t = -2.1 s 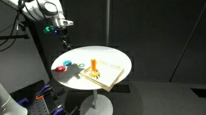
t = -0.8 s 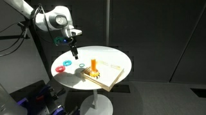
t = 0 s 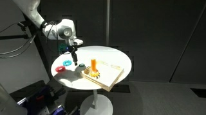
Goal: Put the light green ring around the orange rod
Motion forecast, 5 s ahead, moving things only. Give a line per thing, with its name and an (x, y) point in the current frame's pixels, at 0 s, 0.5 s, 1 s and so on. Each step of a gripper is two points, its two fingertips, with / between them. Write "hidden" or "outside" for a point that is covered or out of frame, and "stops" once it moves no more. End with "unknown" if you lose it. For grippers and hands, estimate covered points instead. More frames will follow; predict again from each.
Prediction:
gripper: (77, 65)/(75, 62) (79, 65)/(77, 62) (81, 64)/(78, 62) (83, 64)/(81, 62) (85, 65)/(82, 62) (84, 65)/(81, 62) (84, 65)/(82, 62) (84, 65)/(82, 63) (83, 66)/(82, 63) stops

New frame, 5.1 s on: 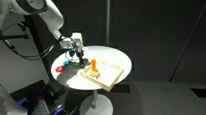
dark green ring: (82, 65) (82, 65) (82, 65) (84, 61) (84, 62) stops
gripper: (83, 67)/(82, 64) (83, 67)/(82, 64) (82, 67)/(82, 65) (84, 63)/(83, 61) (87, 54)/(86, 53) (88, 52)/(87, 50) (83, 56)/(82, 53) (77, 59)/(76, 56) (76, 60)/(76, 57) (75, 62)/(74, 58) (75, 63)/(74, 59)

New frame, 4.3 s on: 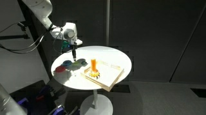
light green ring: (75, 64) (75, 64) (75, 64) (75, 64) (75, 64) (75, 64) (76, 64) (76, 63) (79, 60) (82, 55) (86, 53)
gripper: (75, 61)/(75, 58) (75, 62)/(74, 59) (76, 63)/(74, 60) (77, 63)/(76, 60) (78, 63)/(76, 60) (78, 64)/(76, 60) (77, 64)/(76, 61) (77, 64)/(76, 62) (79, 62)/(78, 59) (83, 56)/(83, 54) (87, 54)/(86, 52)

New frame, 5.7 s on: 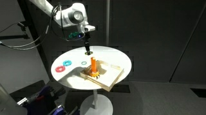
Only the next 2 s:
light green ring: (89, 53) (92, 56) (92, 58) (92, 64) (94, 71)
gripper: (89, 55)/(89, 53) (93, 58)/(93, 56) (93, 60)/(93, 57) (92, 63)/(91, 60) (88, 64)/(87, 59)

